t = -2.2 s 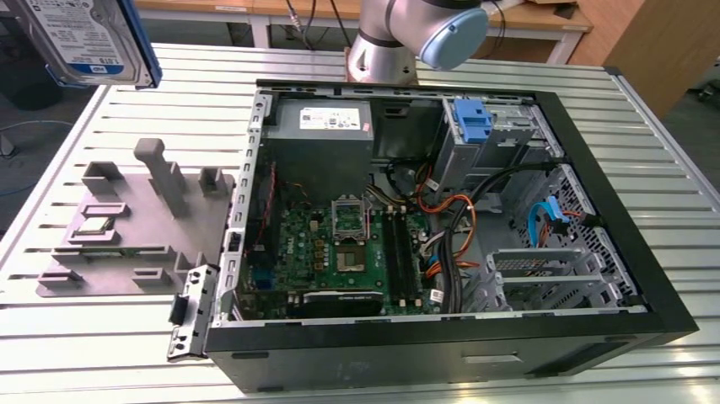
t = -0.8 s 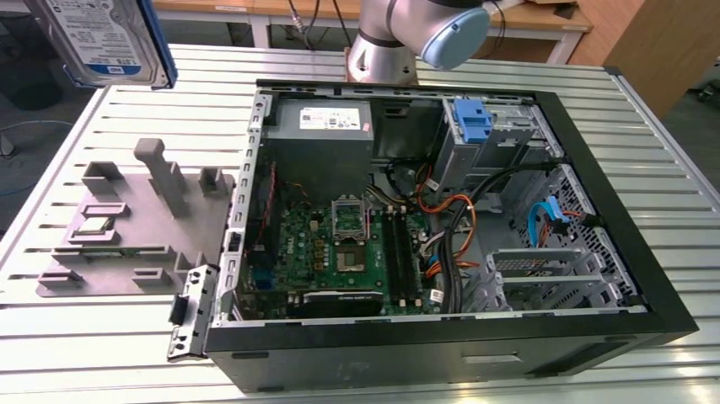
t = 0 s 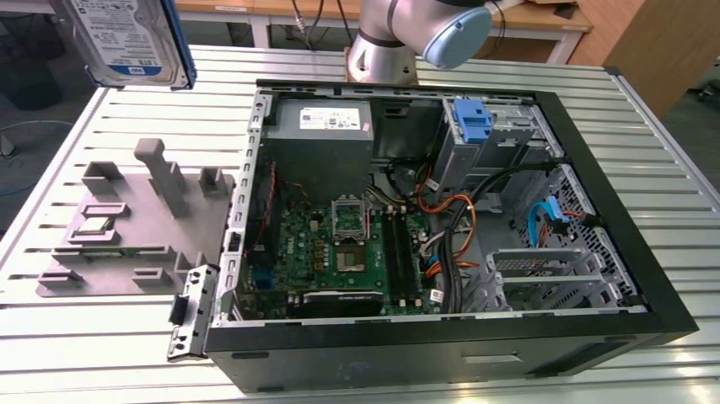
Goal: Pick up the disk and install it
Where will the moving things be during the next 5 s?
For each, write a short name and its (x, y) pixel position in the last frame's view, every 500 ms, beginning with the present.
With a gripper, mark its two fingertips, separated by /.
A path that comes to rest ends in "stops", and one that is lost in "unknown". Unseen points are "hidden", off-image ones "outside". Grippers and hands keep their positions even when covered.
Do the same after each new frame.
hard disk in blue caddy: (122, 29) (134, 30) (146, 30) (156, 30) (164, 31) (172, 31) (175, 31) (176, 31) (178, 31) (182, 31) (189, 31)

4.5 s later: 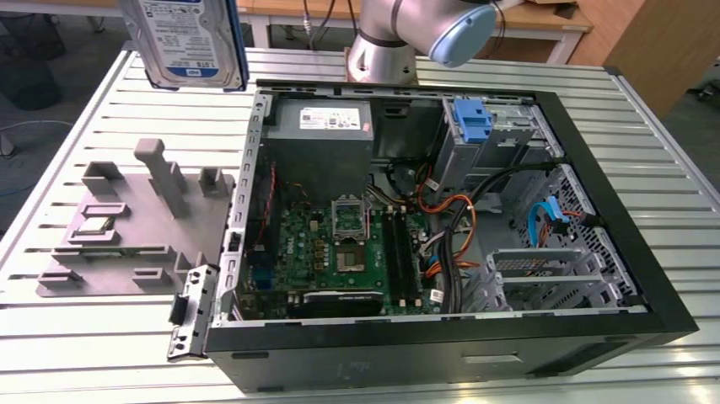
hard disk in blue caddy: (182, 31) (189, 31) (197, 32) (204, 33) (216, 33) (229, 33) (240, 34) (249, 34) (258, 34) (267, 35) (272, 35)

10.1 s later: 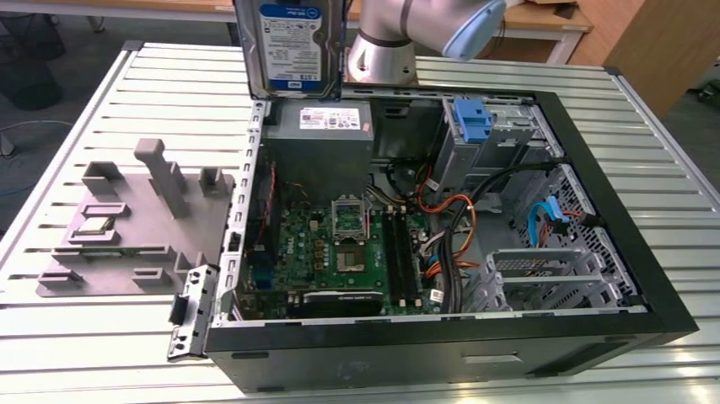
hard disk in blue caddy: (291, 43) (303, 44) (313, 44) (322, 45) (328, 46) (332, 47) (334, 49) (335, 51) (335, 53) stops
black robot gripper: (289, 3)/(290, 0) (301, 4)/(302, 0) (312, 5)/(313, 0) (322, 7)/(323, 0) (329, 8)/(329, 0) (333, 9)/(333, 0) (335, 10)/(335, 0) (335, 13)/(335, 0) (335, 15)/(335, 2) (336, 19)/(336, 4) (336, 21)/(336, 5)

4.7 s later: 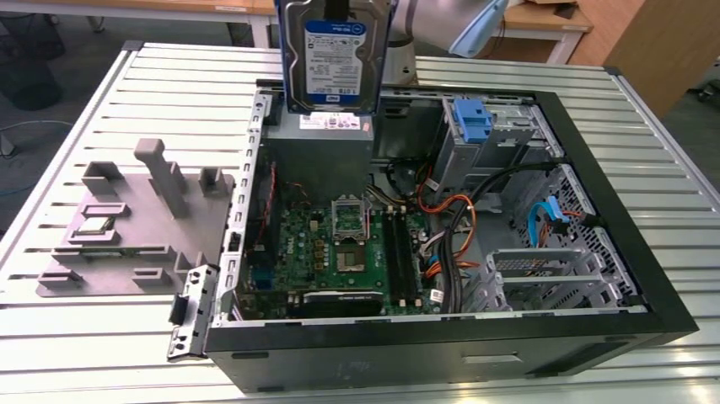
hard disk in blue caddy: (335, 57) (335, 59) (335, 60) (335, 62) (336, 63) (339, 64) (340, 65) (341, 68) (342, 72) (343, 76) (343, 80)
black robot gripper: (336, 20)/(336, 4) (336, 22)/(336, 6) (336, 24)/(336, 7) (336, 26)/(336, 9) (337, 26)/(337, 10) (340, 28)/(340, 11) (341, 29)/(341, 13) (342, 32)/(342, 15) (343, 37)/(343, 20) (344, 43)/(344, 25) (345, 48)/(345, 30)

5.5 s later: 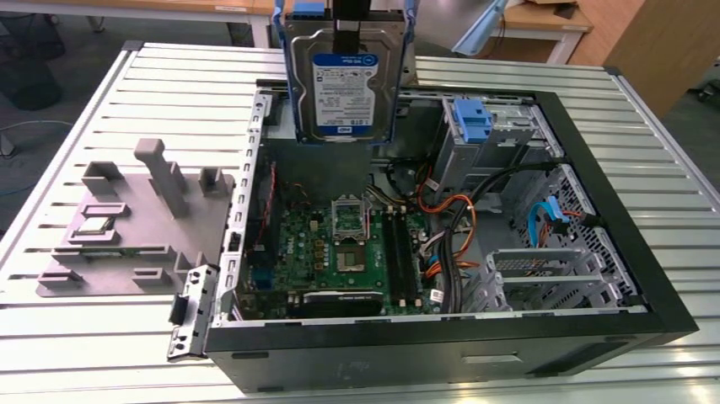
hard disk in blue caddy: (344, 84) (345, 91) (345, 97) (345, 104) (346, 111) (347, 119) (347, 121) (345, 121) (344, 121) (351, 121) (363, 121)
black robot gripper: (345, 53)/(345, 35) (346, 60)/(346, 42) (347, 67)/(347, 48) (347, 74)/(347, 55) (348, 82)/(348, 63) (348, 91)/(348, 72) (348, 93)/(348, 74) (346, 94)/(346, 75) (346, 94)/(346, 75) (354, 94)/(354, 75) (368, 95)/(368, 76)

